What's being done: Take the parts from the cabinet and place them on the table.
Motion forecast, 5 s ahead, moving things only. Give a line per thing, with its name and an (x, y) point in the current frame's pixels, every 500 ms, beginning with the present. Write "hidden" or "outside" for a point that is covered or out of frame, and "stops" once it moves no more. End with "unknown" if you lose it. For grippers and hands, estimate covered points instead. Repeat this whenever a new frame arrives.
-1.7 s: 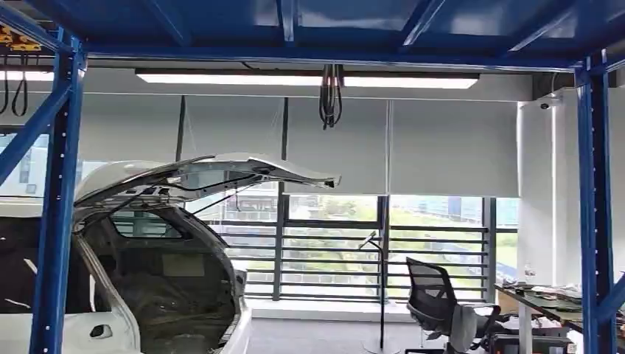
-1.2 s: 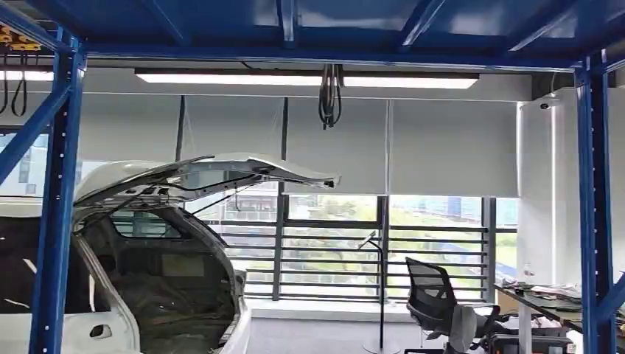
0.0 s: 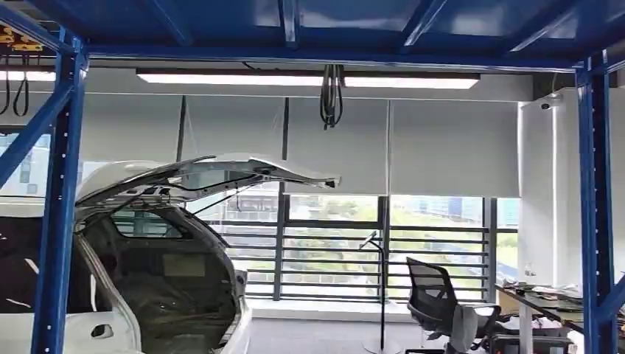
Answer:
black curved part: hidden hidden hidden (335, 347) (356, 348) (365, 349) (362, 350) (359, 352) (364, 351) (369, 351) (381, 350)

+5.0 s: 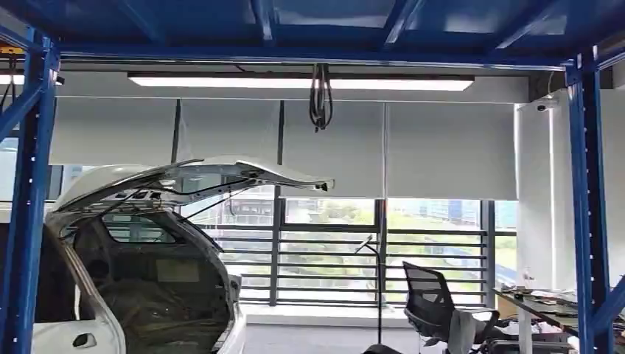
black curved part: (381, 350) (416, 349) (413, 351) (414, 351) hidden (370, 352) (374, 352) hidden hidden hidden hidden

